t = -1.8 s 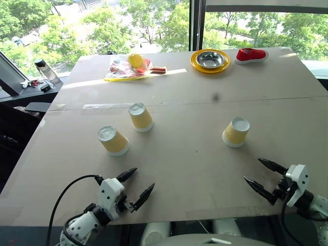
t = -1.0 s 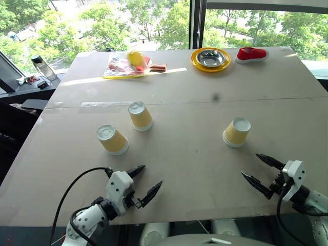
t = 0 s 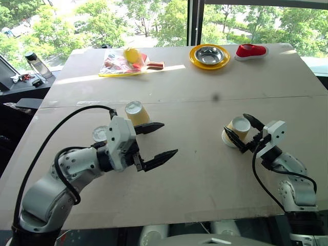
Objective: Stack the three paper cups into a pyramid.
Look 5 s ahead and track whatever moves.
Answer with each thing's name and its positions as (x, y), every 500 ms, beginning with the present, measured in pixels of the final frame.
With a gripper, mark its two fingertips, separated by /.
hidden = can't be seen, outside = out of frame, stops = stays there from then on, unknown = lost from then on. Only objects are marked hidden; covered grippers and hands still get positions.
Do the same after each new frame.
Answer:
yellow paper cup: (236, 132) (228, 122) (216, 112) (212, 109) stops
left gripper: (165, 125)/(178, 149) (159, 123)/(175, 145) (153, 123)/(170, 143) (140, 112)/(162, 125) (125, 103)/(149, 106) (120, 102)/(143, 101) (121, 100)/(145, 100) (125, 98)/(144, 97) (131, 93)/(141, 93) (125, 93)/(141, 92) (121, 99)/(143, 99)
right gripper: (243, 114)/(224, 127) (233, 105)/(218, 116) (220, 97)/(206, 106) (224, 97)/(208, 110) (241, 122)/(227, 142) (248, 134)/(235, 158) (248, 129)/(235, 154) (247, 126)/(233, 151) (244, 125)/(231, 150) (243, 124)/(230, 148) (242, 124)/(230, 150)

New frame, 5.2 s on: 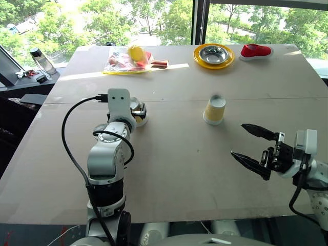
yellow paper cup: (136, 112) (142, 108) (181, 108) (192, 108) stops
yellow paper cup: (110, 140) (110, 140) (110, 140) (110, 140) (110, 140) (110, 140) (110, 140) (110, 140) (119, 123) (129, 105) (179, 74)
left gripper: (122, 102)/(144, 103) (130, 98)/(148, 100) (175, 96)/(189, 104) (187, 95)/(200, 105) (188, 95)/(201, 105) (163, 101)/(183, 112) (124, 114)/(148, 118) (86, 128)/(113, 125) (101, 114)/(124, 113) (113, 95)/(134, 96) (171, 55)/(187, 65)
right gripper: (241, 125)/(230, 152) (241, 124)/(230, 151) (244, 125)/(230, 149) (247, 128)/(232, 150) (248, 128)/(233, 150) (241, 125)/(228, 148) (230, 119)/(221, 145) (219, 114)/(214, 142) (223, 115)/(218, 143) (229, 117)/(222, 144) (245, 113)/(229, 134)

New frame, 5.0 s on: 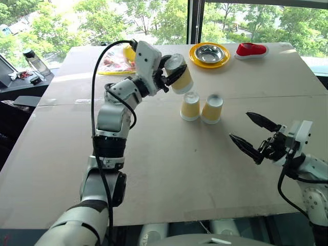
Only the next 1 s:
yellow paper cup: (179, 74) (202, 83) (206, 84)
left gripper: (171, 55)/(187, 65) (198, 65)/(211, 76) (204, 64)/(218, 83)
right gripper: (245, 113)/(229, 134) (255, 114)/(233, 133) (254, 112)/(232, 131)

